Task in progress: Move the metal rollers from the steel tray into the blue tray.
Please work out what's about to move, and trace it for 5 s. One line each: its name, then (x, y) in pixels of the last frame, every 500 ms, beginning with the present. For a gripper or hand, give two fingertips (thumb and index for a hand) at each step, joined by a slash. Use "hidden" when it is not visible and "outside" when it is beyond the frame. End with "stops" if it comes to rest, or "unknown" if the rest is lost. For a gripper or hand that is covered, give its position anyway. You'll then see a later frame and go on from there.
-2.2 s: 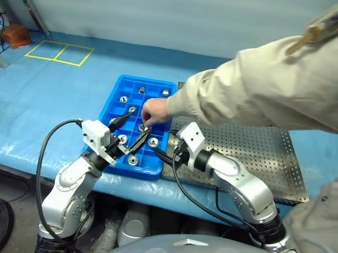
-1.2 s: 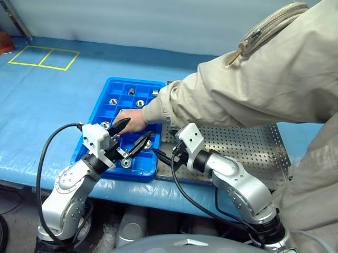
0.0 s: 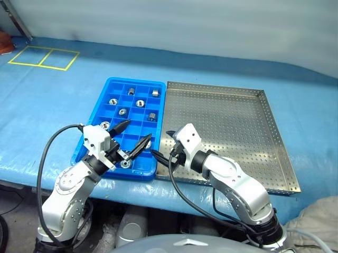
silver metal roller: hidden (217, 139) (201, 139) (200, 140) hidden hidden (192, 137) (192, 134) (192, 129) (182, 119) (160, 106)
left gripper: (130, 120)/(152, 134) (133, 119)/(153, 134) (133, 119)/(153, 134) (134, 120)/(154, 135) (134, 120)/(154, 135) (135, 120)/(155, 135) (148, 121)/(166, 138) (153, 121)/(170, 139) (152, 121)/(169, 139) (140, 122)/(159, 137) (116, 123)/(138, 134)
right gripper: (150, 150)/(166, 132) (148, 150)/(164, 132) (148, 150)/(165, 132) (147, 150)/(163, 132) (149, 147)/(165, 129) (160, 136)/(177, 121) (178, 135)/(196, 127) (185, 134)/(202, 129) (186, 131)/(200, 127) (177, 123)/(189, 118) (156, 111)/(168, 105)
human hand: outside (213, 145)/(211, 133) outside (234, 166)/(229, 144) outside outside outside outside outside outside outside

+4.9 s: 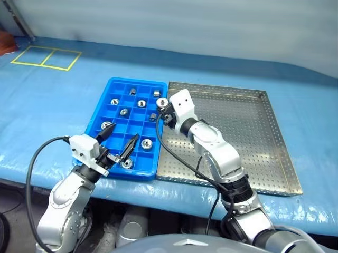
silver metal roller: (162, 103) (153, 115) (148, 120) (140, 125) (130, 128) hidden hidden (110, 136) (110, 136) (111, 135) (121, 132)
silver metal roller: hidden (243, 167) hidden hidden hidden hidden (206, 146) (200, 143) (200, 144) (194, 138) (157, 136)
left gripper: (116, 123)/(138, 134) (116, 121)/(139, 132) (127, 119)/(148, 132) (138, 119)/(157, 133) (152, 117)/(169, 134) (168, 115)/(182, 134) (186, 116)/(198, 136) (198, 127)/(210, 145) (200, 134)/(210, 148) (194, 132)/(201, 141) (154, 131)/(165, 137)
right gripper: (158, 109)/(170, 102) (148, 120)/(160, 114) (158, 120)/(173, 113) (170, 119)/(188, 112) (185, 127)/(207, 122) (196, 137)/(219, 135) (201, 144)/(226, 144) (192, 152)/(217, 146) (188, 153)/(213, 145) (182, 141)/(209, 133) (164, 142)/(187, 129)

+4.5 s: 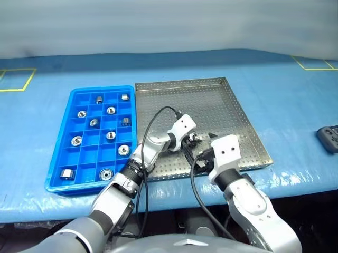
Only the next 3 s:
silver metal roller: (111, 135) (121, 132) (130, 129) (133, 128) hidden hidden hidden
silver metal roller: (194, 138) (157, 136) (119, 134) (112, 137) hidden hidden hidden
left gripper: (194, 132)/(201, 141) (154, 131)/(165, 137) (115, 130)/(129, 133) (107, 133)/(122, 135) (115, 127)/(131, 131) (128, 116)/(146, 122) (145, 108)/(165, 119)
right gripper: (182, 141)/(209, 133) (164, 142)/(187, 129) (146, 144)/(164, 125) (143, 147)/(161, 127) (154, 145)/(173, 128) (170, 141)/(191, 126) (190, 138)/(213, 128)

